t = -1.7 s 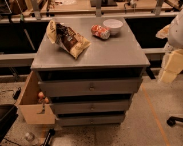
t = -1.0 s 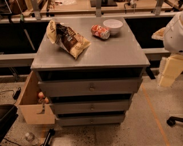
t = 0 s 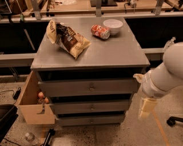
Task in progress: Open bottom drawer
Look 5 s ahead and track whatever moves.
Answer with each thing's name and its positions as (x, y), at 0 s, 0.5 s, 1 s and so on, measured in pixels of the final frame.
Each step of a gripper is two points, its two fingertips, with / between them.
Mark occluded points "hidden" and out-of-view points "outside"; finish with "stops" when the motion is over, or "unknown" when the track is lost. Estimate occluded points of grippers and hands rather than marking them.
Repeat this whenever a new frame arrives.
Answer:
robot gripper: (134, 76)/(141, 118) (132, 78)/(136, 119) (131, 79)/(134, 119) (128, 92)/(131, 130) (124, 105)/(127, 141) (121, 111)/(127, 143) (121, 112)/(127, 145) (121, 112)/(127, 144) (119, 113)/(124, 143) (115, 115)/(120, 143) (111, 117)/(115, 143)

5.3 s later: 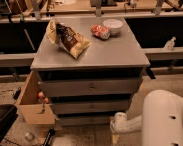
robot gripper: (111, 117)/(114, 143) (109, 116)/(113, 140) (108, 115)/(112, 138) (107, 115)/(111, 134) (107, 115)/(109, 128) stops

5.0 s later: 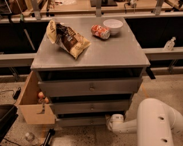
robot gripper: (107, 115)/(109, 129) (107, 115)/(109, 131) (106, 115)/(109, 132) (105, 114)/(110, 134) (105, 113)/(110, 136) (105, 114)/(110, 135) (105, 115)/(109, 131) (105, 115)/(108, 127) stops

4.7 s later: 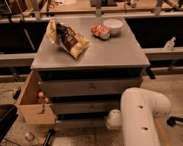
robot gripper: (105, 117)/(108, 127) (105, 117)/(108, 127) (105, 117)/(108, 127) (105, 117)/(108, 127) (105, 117)/(108, 127) (105, 117)/(110, 134) (107, 115)/(112, 138) (109, 114)/(114, 140) (106, 116)/(112, 143) (103, 117)/(108, 144) (103, 115)/(108, 141)

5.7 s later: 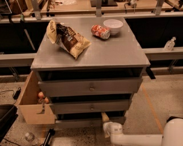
robot gripper: (103, 113)/(106, 137) (102, 113)/(105, 134) (101, 115)/(103, 130) (101, 116)/(103, 130) (101, 116)/(103, 130) (101, 117)/(104, 131) (101, 118)/(104, 131) (102, 120)/(105, 133) (103, 121)/(105, 133) stops

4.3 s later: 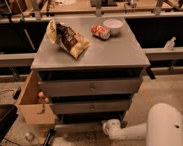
robot gripper: (103, 121)/(105, 133) (103, 122)/(105, 134) (103, 124)/(106, 135) (104, 125)/(106, 136) (104, 126)/(106, 137) (104, 129)/(107, 139) (104, 132)/(106, 141) (103, 141)/(105, 145) outside outside outside

